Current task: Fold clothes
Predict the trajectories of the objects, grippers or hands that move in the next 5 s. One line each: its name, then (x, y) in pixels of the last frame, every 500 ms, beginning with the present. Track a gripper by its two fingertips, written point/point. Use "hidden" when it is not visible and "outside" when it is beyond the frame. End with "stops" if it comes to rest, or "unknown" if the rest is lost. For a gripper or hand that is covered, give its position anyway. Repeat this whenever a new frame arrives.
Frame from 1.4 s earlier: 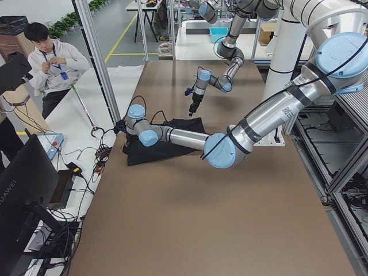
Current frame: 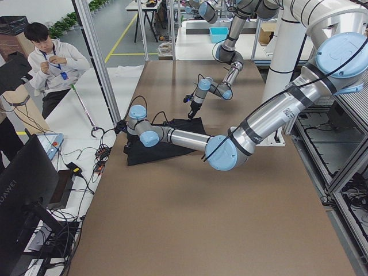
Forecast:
black garment: (166, 141) (171, 139) (177, 136) (182, 134) (182, 134) (182, 135) (182, 135) (182, 135) (182, 135) (183, 134) (185, 133)
left gripper: (125, 152)/(128, 155) (126, 153)/(130, 155) (128, 153)/(131, 155) (130, 153)/(133, 155) (130, 153)/(133, 155) (130, 154)/(133, 156) (130, 154)/(134, 156) (130, 155)/(134, 156) (131, 155)/(134, 156) (131, 154)/(135, 156) (133, 152)/(136, 154)
right gripper: (189, 118)/(191, 120) (195, 117)/(198, 118) (202, 115)/(204, 116) (209, 113)/(211, 114) (212, 117)/(215, 117) (216, 120)/(219, 120) (216, 120)/(220, 121) (216, 121)/(219, 121) (216, 119)/(219, 119) (216, 118)/(220, 118) (218, 117)/(221, 117)

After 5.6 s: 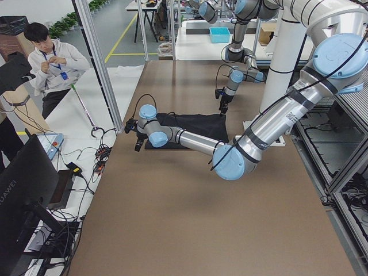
left gripper: (136, 150)/(139, 151) (168, 151)/(171, 153) (195, 153)/(198, 155) (212, 156)/(215, 158) (224, 155)/(227, 158) (228, 152)/(231, 154) (231, 149)/(234, 151) (230, 148)/(232, 150) stops
right gripper: (221, 115)/(223, 116) (214, 113)/(216, 113) (209, 111)/(211, 111) (207, 110)/(209, 110) (206, 109)/(208, 110) (206, 109)/(208, 110) (206, 110)/(208, 110) (207, 112)/(209, 113) (207, 114)/(209, 115) (208, 116)/(211, 117) (211, 117)/(214, 119)

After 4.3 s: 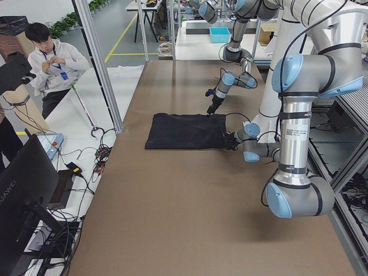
left gripper: (228, 148)/(231, 150) (228, 148)/(230, 149) (227, 148)/(230, 149) (227, 148)/(229, 149) (227, 143)/(230, 145) (228, 139)/(230, 140) (223, 132)/(225, 134) (206, 123)/(209, 124) (190, 118)/(193, 119) (173, 123)/(176, 123) (160, 127)/(164, 126)
right gripper: (207, 116)/(209, 117) (210, 117)/(212, 118) (213, 118)/(216, 119) (216, 119)/(219, 121) (217, 117)/(219, 118) (218, 114)/(220, 115) (215, 110)/(217, 112) (205, 104)/(207, 105) (194, 101)/(196, 103) (180, 105)/(183, 106) (171, 109)/(174, 110)

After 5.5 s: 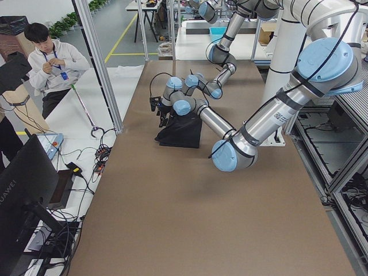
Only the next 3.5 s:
left gripper: (159, 127)/(164, 126) (159, 128)/(164, 126) (159, 128)/(164, 127) (159, 127)/(163, 126) (158, 125)/(162, 124) (145, 167)/(148, 168) (138, 210)/(141, 212) (136, 251)/(140, 254)
right gripper: (177, 112)/(179, 113) (176, 112)/(178, 113) (175, 112)/(177, 113) (171, 108)/(173, 110) (166, 105)/(169, 106) (168, 91)/(171, 91) (174, 73)/(177, 73) (183, 54)/(186, 54)

